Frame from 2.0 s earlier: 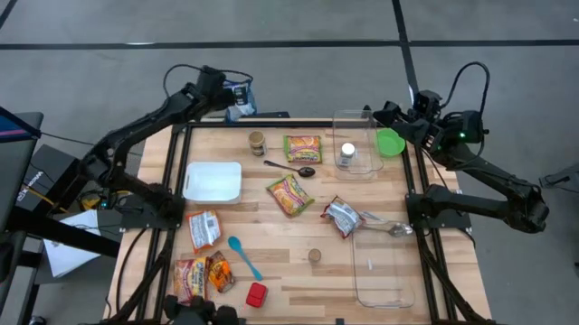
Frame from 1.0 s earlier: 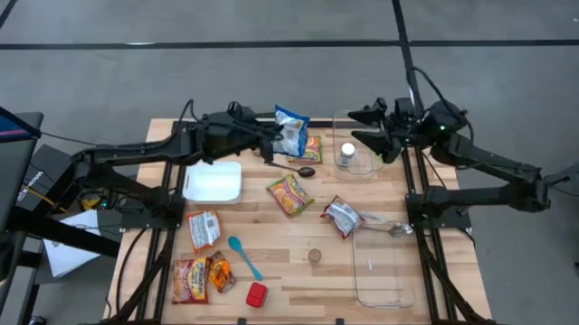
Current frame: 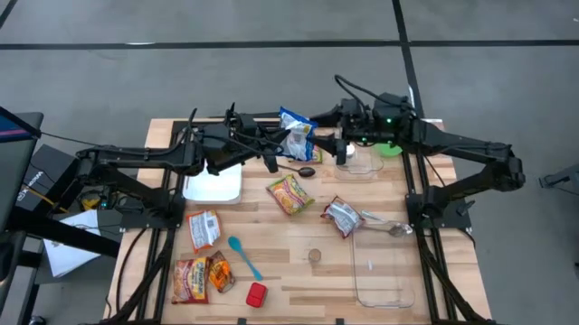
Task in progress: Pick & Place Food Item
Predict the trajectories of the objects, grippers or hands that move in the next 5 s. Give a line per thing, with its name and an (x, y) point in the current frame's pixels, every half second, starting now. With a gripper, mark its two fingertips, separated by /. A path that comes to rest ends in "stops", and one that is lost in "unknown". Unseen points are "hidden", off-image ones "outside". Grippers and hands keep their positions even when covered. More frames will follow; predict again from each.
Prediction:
blue and white snack bag: (297, 134) (297, 134) (297, 134) (298, 134) (300, 136) (301, 137) (302, 139) (302, 140) (302, 141) (306, 142) (323, 169)
robot's left gripper: (290, 129)/(290, 129) (290, 129)/(290, 129) (290, 129)/(290, 129) (290, 130)/(290, 130) (290, 129)/(290, 129) (289, 129)/(293, 133) (285, 117)/(295, 131) (274, 99)/(286, 113) (262, 146)/(262, 147) (251, 147)/(251, 147) (252, 152)/(252, 153)
robot's right gripper: (306, 137)/(309, 120) (306, 134)/(310, 118) (306, 133)/(309, 119) (308, 127)/(308, 127) (307, 127)/(307, 127) (307, 127)/(307, 127) (307, 127)/(307, 127) (307, 127)/(307, 127) (308, 129)/(308, 129) (314, 129)/(314, 129) (326, 155)/(326, 155)

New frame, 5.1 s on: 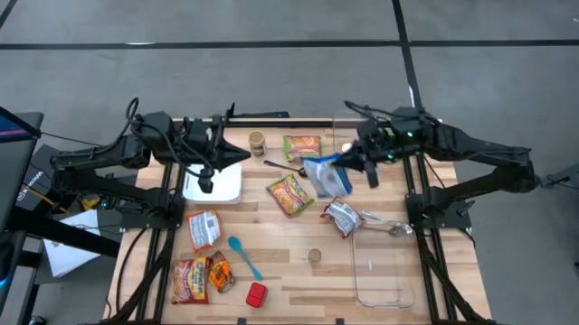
blue and white snack bag: (327, 176) (360, 209) (383, 238) (393, 267) (394, 284) (389, 287) (386, 292) (383, 297) stops
robot's left gripper: (251, 157)/(251, 157) (250, 170)/(250, 170) (249, 172)/(249, 172) (249, 171)/(249, 171) (249, 172)/(249, 172) (248, 175)/(248, 175) (248, 176)/(248, 176) (247, 180)/(247, 180) stops
robot's right gripper: (332, 165)/(332, 165) (366, 203)/(366, 203) (388, 233)/(388, 233) (397, 264)/(397, 264) (398, 284)/(398, 284) (394, 280)/(394, 280) (392, 289)/(392, 289) (387, 300)/(387, 300) (378, 297)/(378, 297) (377, 302)/(377, 300) (375, 310)/(374, 294)

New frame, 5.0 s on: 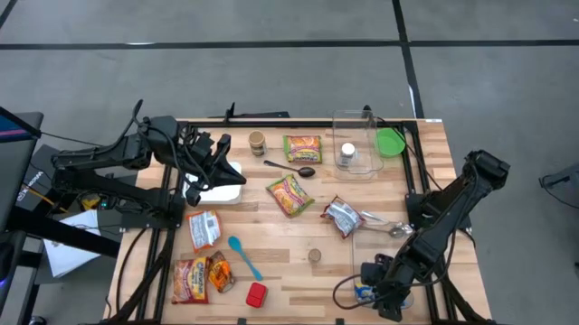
jar with tan lid: (258, 144) (258, 144) (258, 144) (258, 144) (258, 144) (258, 144) (258, 144) (258, 144) (258, 145) (260, 149) (264, 155)
robot's left gripper: (246, 182)/(246, 183) (246, 182)/(246, 182) (251, 166)/(251, 166) (251, 133)/(251, 133) (245, 109)/(249, 118) (254, 102)/(270, 118) (253, 114)/(269, 124) (247, 123)/(264, 122) (251, 132)/(266, 132) (257, 144)/(272, 146) (258, 143)/(275, 149)
robot's right gripper: (375, 310)/(374, 294) (377, 276)/(379, 263) (383, 178)/(383, 170) (400, 150)/(400, 142) (401, 150)/(401, 141) (402, 149)/(401, 140) (402, 148)/(401, 140) (402, 146)/(402, 138) (402, 147)/(402, 139) stops

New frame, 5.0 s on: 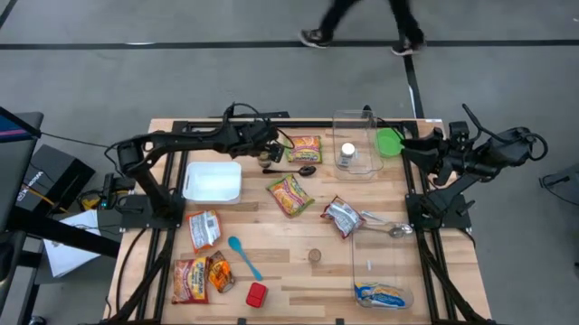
jar with tan lid: (264, 155) hidden (268, 156) (265, 155) (263, 149) (262, 147) (261, 145) (260, 143) (265, 145) (287, 150) (300, 162)
robot's left gripper: (258, 142)/(275, 149) (258, 155)/(278, 161) (269, 167)/(289, 168) (266, 165)/(285, 162) (261, 155)/(280, 152) (259, 152)/(278, 151) (254, 146)/(273, 143) (256, 145)/(273, 143) (259, 144)/(273, 144) (285, 139)/(296, 150) (299, 161)/(302, 177)
robot's right gripper: (401, 152)/(400, 143) (399, 154)/(399, 146) (400, 155)/(399, 147) (401, 154)/(400, 147) (410, 147)/(408, 141) (411, 146)/(408, 140) (411, 147)/(408, 141) (411, 147)/(408, 141) (411, 147)/(408, 141) (409, 149)/(407, 140) (385, 156)/(389, 140)

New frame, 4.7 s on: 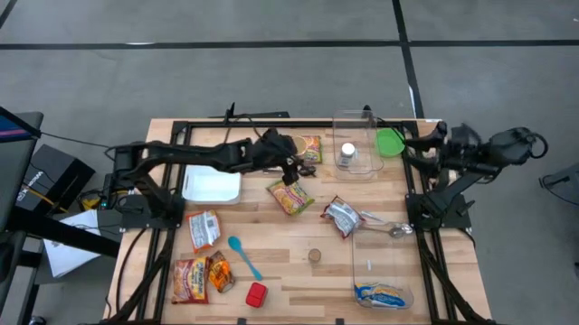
jar with tan lid: (298, 152) (302, 168) (302, 182) stops
robot's left gripper: (296, 144)/(303, 159) (305, 168)/(307, 184) (307, 181)/(307, 199) (305, 182)/(304, 199) (305, 183)/(304, 201) (306, 182)/(305, 199) stops
robot's right gripper: (400, 157)/(401, 144) (376, 156)/(380, 141) (329, 172)/(328, 157) (305, 183)/(303, 165) (297, 183)/(294, 165) (310, 168)/(309, 152) (316, 185)/(309, 165) (314, 184)/(308, 162) (306, 181)/(304, 156) (298, 188)/(295, 161) (292, 189)/(289, 165)

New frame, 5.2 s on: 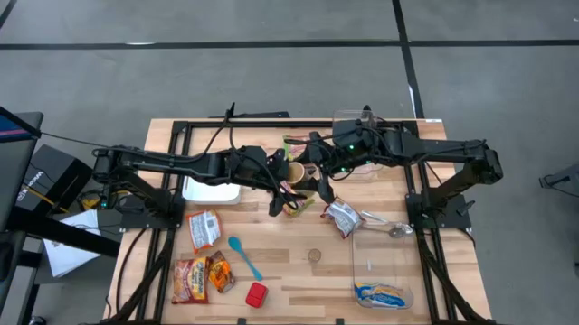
jar with tan lid: (299, 180) (299, 177) (315, 162) (316, 156) (316, 152) (316, 152) (317, 152) (320, 153) stops
robot's left gripper: (306, 179)/(306, 197) (304, 171)/(307, 193) (289, 162)/(292, 186) (308, 166)/(310, 178) (315, 168)/(315, 168) (316, 164)/(316, 165) stops
robot's right gripper: (292, 186)/(290, 167) (292, 185)/(290, 167) (307, 165)/(307, 147) (315, 155)/(312, 135) (314, 153)/(312, 133) (315, 152)/(312, 132) (315, 154)/(312, 133) (320, 157)/(318, 137) (320, 160)/(317, 140) stops

